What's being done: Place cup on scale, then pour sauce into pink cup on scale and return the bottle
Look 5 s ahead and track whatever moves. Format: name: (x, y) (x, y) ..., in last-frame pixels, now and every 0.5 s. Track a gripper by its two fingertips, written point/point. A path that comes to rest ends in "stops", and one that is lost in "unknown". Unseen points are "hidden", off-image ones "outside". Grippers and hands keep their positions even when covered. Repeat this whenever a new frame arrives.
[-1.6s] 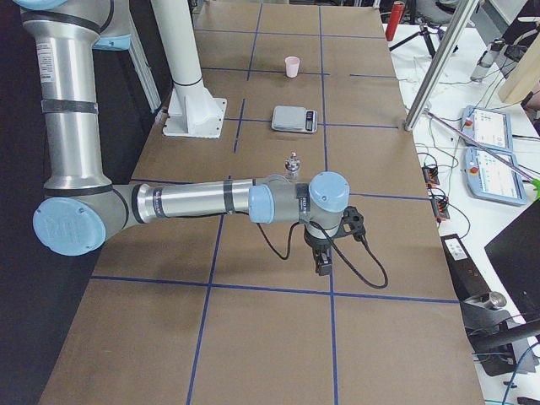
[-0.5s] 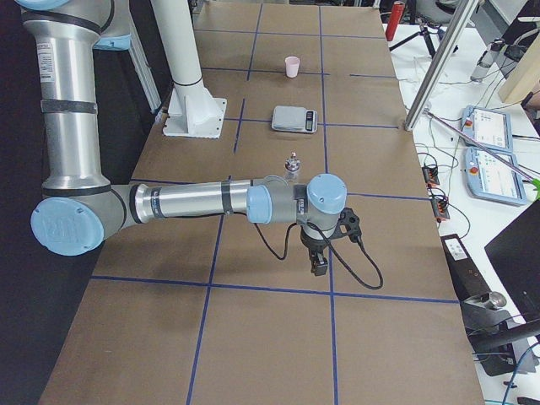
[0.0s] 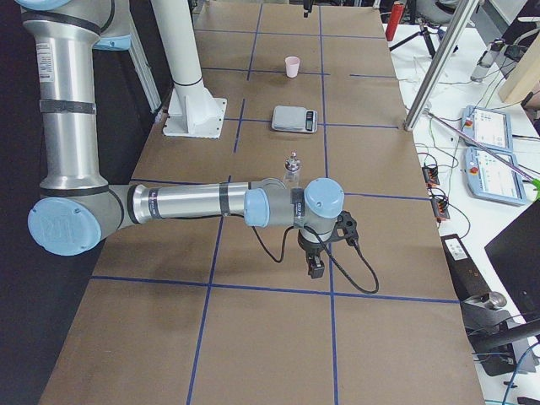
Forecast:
pink cup: (292, 67) (292, 67) (292, 67) (292, 67) (292, 67) (293, 68) (298, 77) (295, 93) (293, 104) stops
robot's left gripper: (310, 13)/(306, 17) (304, 37)/(301, 43) (297, 49)/(294, 55) (294, 54)/(292, 60) (293, 59)/(292, 61) (296, 60)/(296, 60) (302, 66)/(302, 66) (293, 91)/(293, 92) (294, 99)/(294, 99) (293, 98)/(293, 101) (292, 93)/(292, 96)
robot's right gripper: (304, 244)/(312, 272) (301, 245)/(308, 273) (300, 243)/(308, 272) (300, 244)/(307, 272) (300, 244)/(307, 272) (301, 243)/(308, 271) (304, 237)/(313, 265) (300, 233)/(309, 261) (299, 233)/(308, 261) (298, 230)/(307, 258) (301, 215)/(311, 242)

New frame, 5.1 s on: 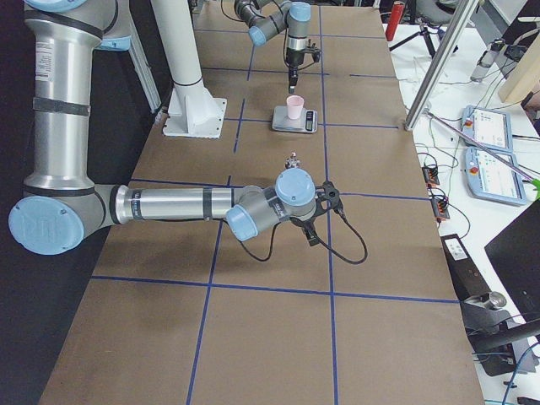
robot's right gripper: (301, 212)/(311, 237) (293, 185)/(301, 209) (290, 166)/(296, 189) (288, 153)/(293, 175) (280, 152)/(285, 172) (275, 158)/(279, 176) (278, 162)/(279, 180) (280, 166)/(280, 184) (284, 169)/(283, 186) (286, 171)/(285, 188) (288, 174)/(287, 190)

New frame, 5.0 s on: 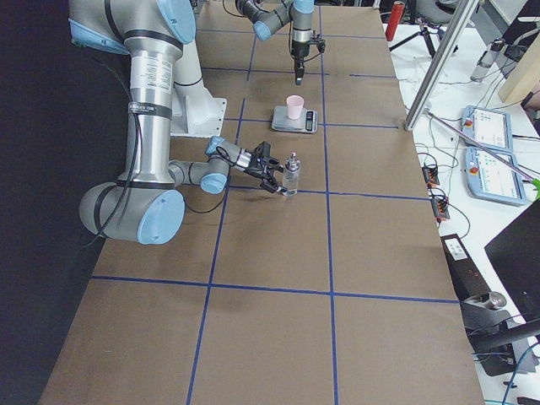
clear glass sauce bottle with metal spout: (291, 175) (291, 175) (291, 175) (291, 175) (293, 172) (295, 167) (297, 162) (296, 150) (295, 135) (294, 121) (295, 118)
robot's left gripper: (299, 84)/(300, 86) (299, 83)/(300, 86) (299, 83)/(299, 86) (298, 83)/(299, 86) (298, 83)/(299, 86) (299, 82)/(300, 85) (299, 80)/(300, 83) (303, 69)/(304, 71) (314, 55)/(314, 57) (319, 46)/(319, 49) (321, 38)/(320, 41)
robot's right gripper: (288, 174)/(287, 190) (288, 173)/(287, 189) (289, 174)/(288, 190) (293, 173)/(291, 190) (296, 173)/(295, 189) (301, 172)/(300, 183) (304, 163)/(304, 173) (304, 148)/(305, 157) (300, 132)/(301, 135) (298, 129)/(301, 128) (299, 128)/(303, 124)

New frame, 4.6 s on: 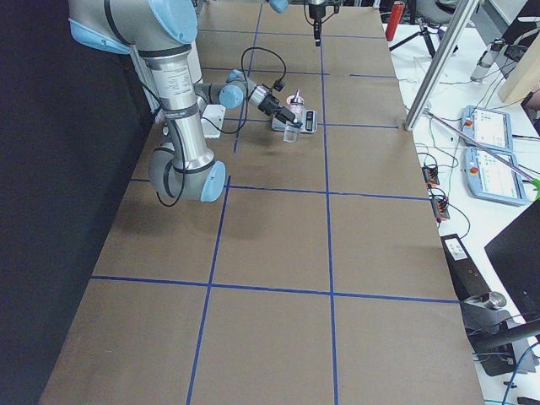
clear glass sauce bottle with metal spout: (294, 118) (296, 118) (298, 119) (300, 119) (302, 118) (305, 116) (307, 115) (309, 111) (305, 110) (302, 109) (298, 123)
robot's right gripper: (298, 129)/(301, 127) (299, 128)/(304, 123) (303, 127)/(307, 120) (304, 127)/(309, 118) (306, 125)/(311, 115) (309, 123)/(314, 111) (311, 121)/(316, 108) (313, 117)/(318, 104) (311, 117)/(316, 104) (306, 118)/(309, 113) (303, 122)/(305, 125)

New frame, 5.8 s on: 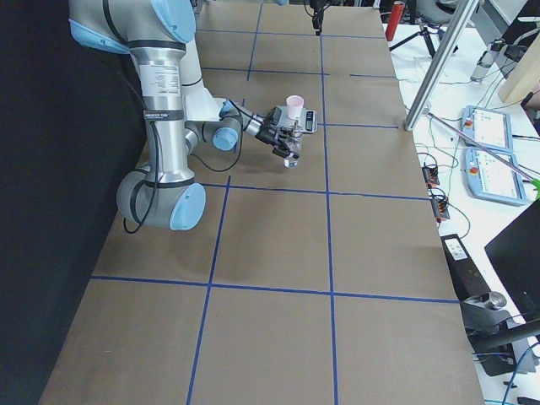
clear glass sauce bottle with metal spout: (293, 146) (292, 154) (290, 162) (289, 167) stops
robot's left gripper: (321, 33)/(319, 37) (321, 33)/(319, 37) (321, 33)/(319, 37) (321, 33)/(319, 37) (321, 33)/(319, 37) (321, 33)/(319, 37) (321, 32)/(319, 36) (320, 31)/(318, 35) (320, 31)/(318, 35) (323, 26)/(321, 30) (330, 17)/(327, 20)
robot's right gripper: (301, 148)/(299, 157) (299, 162)/(295, 173) (298, 167)/(295, 178) (298, 169)/(295, 180) (297, 166)/(293, 181) (294, 163)/(290, 179) (282, 164)/(279, 180) (275, 168)/(272, 185) (271, 184)/(267, 202) (274, 195)/(271, 213) (286, 204)/(284, 223)

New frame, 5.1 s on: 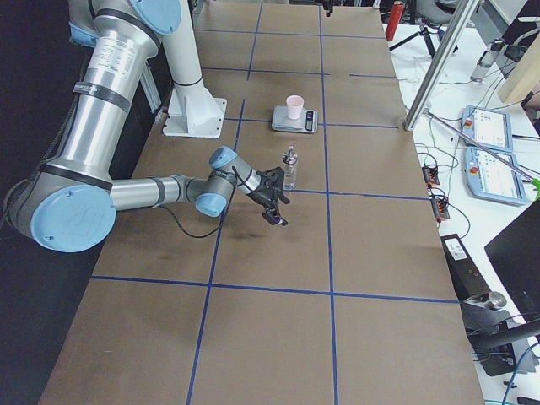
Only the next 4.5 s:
robot's left gripper: (332, 12)/(330, 16) outside/(334, 3) outside/(329, 1) outside outside outside outside stops
robot's right gripper: (289, 205)/(287, 224) (305, 209)/(305, 231) (314, 220)/(314, 245) (304, 225)/(304, 254) (303, 226)/(304, 254) (316, 219)/(319, 246) (321, 215)/(326, 242) (315, 221)/(320, 248) stops

